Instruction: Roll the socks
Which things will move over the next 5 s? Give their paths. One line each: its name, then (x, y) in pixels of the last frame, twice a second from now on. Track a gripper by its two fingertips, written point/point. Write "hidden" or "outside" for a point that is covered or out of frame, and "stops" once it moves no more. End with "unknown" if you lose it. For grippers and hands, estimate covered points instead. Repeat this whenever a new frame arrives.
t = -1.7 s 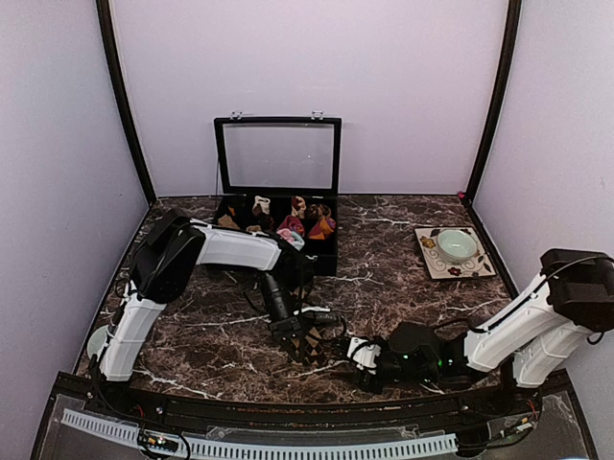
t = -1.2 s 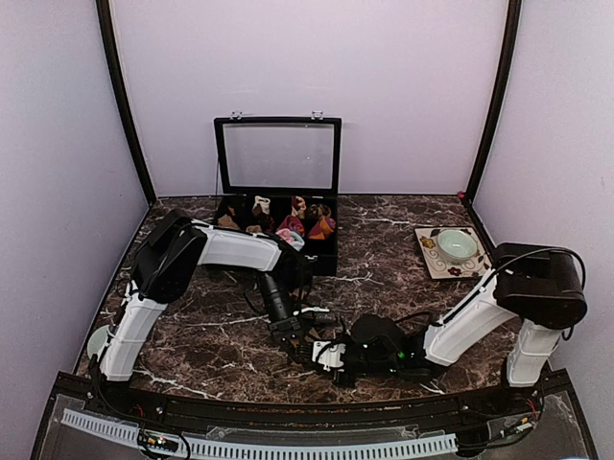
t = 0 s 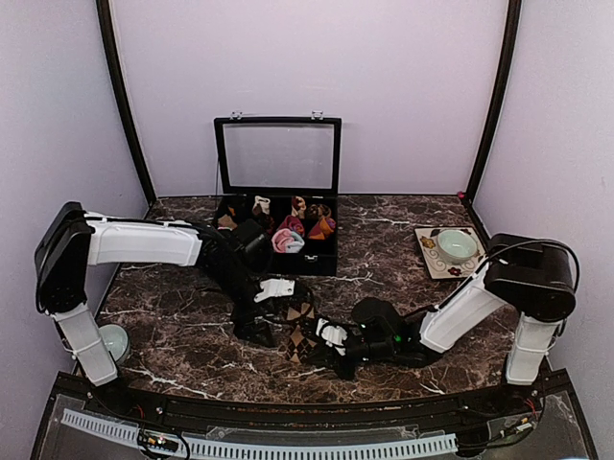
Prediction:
left gripper: (263, 346)/(275, 343) (260, 345)/(277, 333) (287, 360)/(298, 350) (307, 366)/(314, 359) (311, 362)/(318, 355) (306, 353)/(313, 347) (298, 353)/(306, 349) (295, 356)/(306, 351) (293, 357)/(303, 353) stops
right gripper: (307, 360)/(309, 355) (308, 357)/(310, 352) (310, 355)/(310, 350) (310, 355)/(311, 350) (312, 355)/(313, 350) (321, 358)/(319, 347) (349, 358)/(345, 347) (389, 359)/(371, 332) (347, 361)/(340, 342) (311, 362)/(313, 351) (308, 362)/(310, 352)

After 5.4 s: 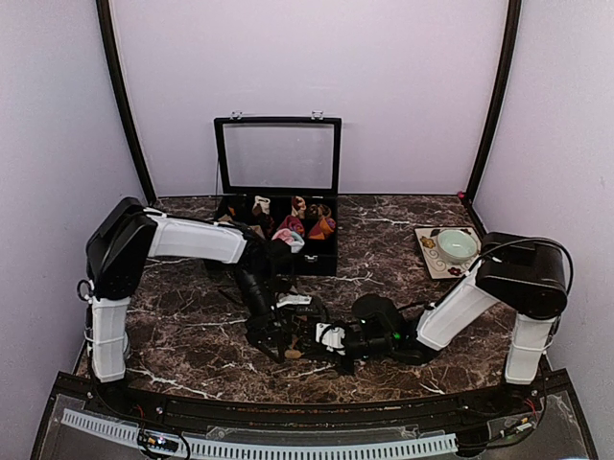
left gripper: (279, 362)/(292, 355) (256, 298)/(269, 289) (263, 351)/(282, 336) (282, 355)/(300, 343) (297, 352)/(308, 345) (305, 350)/(312, 345) (296, 351)/(303, 347) (291, 362)/(299, 358) (291, 364)/(299, 361) (292, 365)/(299, 362) (285, 356)/(293, 353)
right gripper: (306, 357)/(308, 352) (303, 357)/(305, 352) (303, 354)/(304, 349) (308, 350)/(308, 345) (312, 349)/(311, 344) (316, 349)/(314, 342) (337, 350)/(330, 337) (360, 356)/(344, 336) (329, 366)/(324, 350) (304, 371)/(306, 358) (297, 365)/(299, 357)

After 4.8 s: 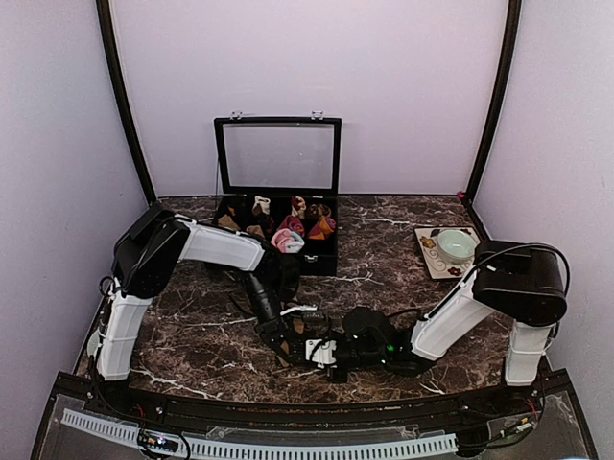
left gripper: (291, 364)/(298, 361) (274, 341)/(283, 337) (269, 350)/(281, 344) (286, 359)/(294, 353) (292, 362)/(300, 356) (294, 361)/(302, 356) (295, 364)/(303, 360) (294, 364)/(302, 360) stops
right gripper: (297, 366)/(299, 357) (295, 361)/(297, 355) (295, 359)/(296, 353) (305, 357)/(303, 351) (309, 355)/(307, 349) (312, 354)/(310, 347) (326, 351)/(320, 339) (344, 361)/(333, 347) (352, 373)/(341, 360) (313, 376)/(315, 362) (304, 372)/(306, 359)

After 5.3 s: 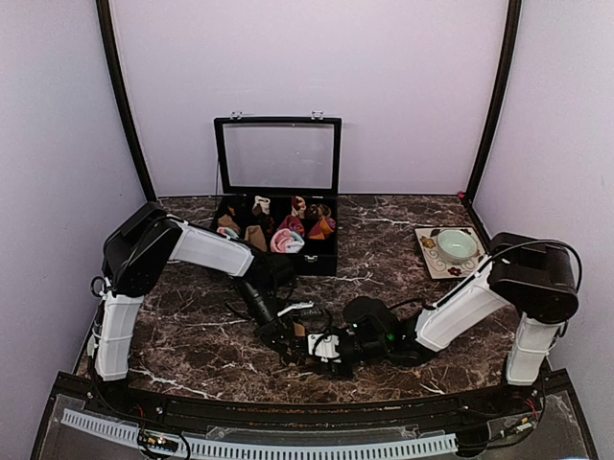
left gripper: (290, 361)/(298, 357) (283, 357)/(292, 352) (275, 337)/(285, 332) (276, 321)/(286, 316) (263, 304)/(272, 295) (222, 272)/(234, 259) (263, 341)/(279, 325) (305, 368)/(311, 362) (302, 370)/(309, 363) (300, 367)/(307, 360) (291, 367)/(299, 361)
right gripper: (301, 368)/(303, 357) (293, 362)/(295, 355) (289, 359)/(291, 353) (288, 360)/(290, 355) (287, 361)/(289, 356) (289, 362)/(290, 357) (297, 359)/(297, 353) (302, 356)/(301, 351) stops

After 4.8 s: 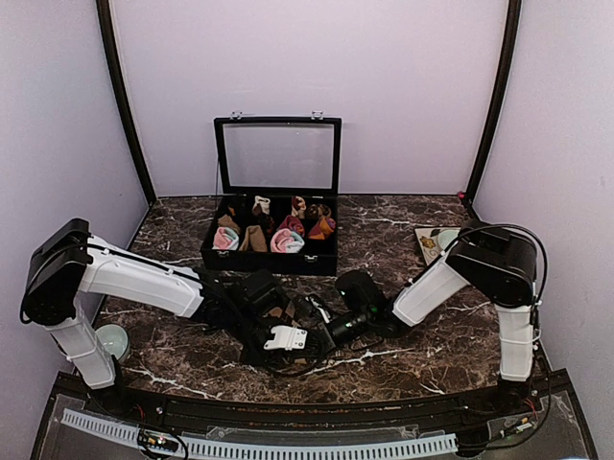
left gripper: (291, 367)/(298, 360) (293, 367)/(300, 361) (295, 360)/(303, 355) (295, 359)/(302, 355) (271, 349)/(279, 345) (272, 360)/(280, 356) (274, 372)/(283, 368) stops
right gripper: (303, 356)/(302, 350) (305, 356)/(304, 349) (314, 345)/(310, 331) (331, 341)/(320, 325) (374, 344)/(353, 321) (381, 330)/(357, 303) (390, 313)/(365, 280) (362, 335)/(346, 306) (329, 362)/(321, 338) (297, 388)/(298, 369) (292, 379)/(294, 365)

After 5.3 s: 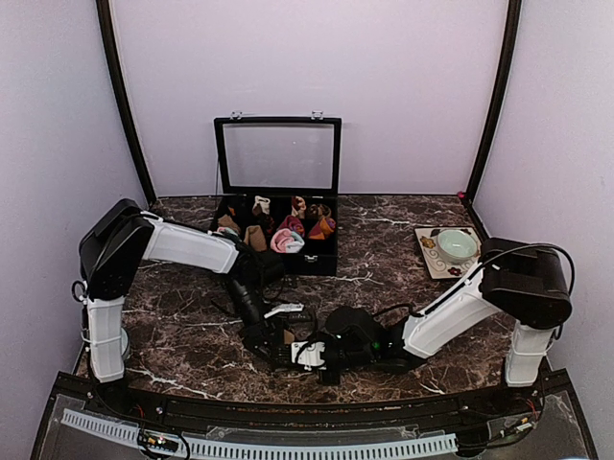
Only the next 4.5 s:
brown argyle socks: (281, 337) (276, 333) (272, 330) (270, 329) (270, 329) (271, 329) (273, 329) (279, 330) (287, 333) (287, 335)
left gripper: (272, 369)/(284, 364) (262, 352)/(273, 344) (249, 347)/(259, 338) (240, 358)/(253, 350) (254, 367)/(272, 354) (268, 366)/(280, 357) (280, 365)/(288, 359) (286, 365)/(294, 360) (291, 364)/(299, 360) (285, 364)/(293, 360)
right gripper: (289, 373)/(291, 362) (285, 365)/(287, 358) (283, 360)/(284, 354) (281, 357)/(282, 351) (282, 354)/(281, 349) (285, 353)/(284, 348) (290, 352)/(287, 346) (304, 351)/(298, 341) (338, 346)/(324, 328) (370, 342)/(350, 321)

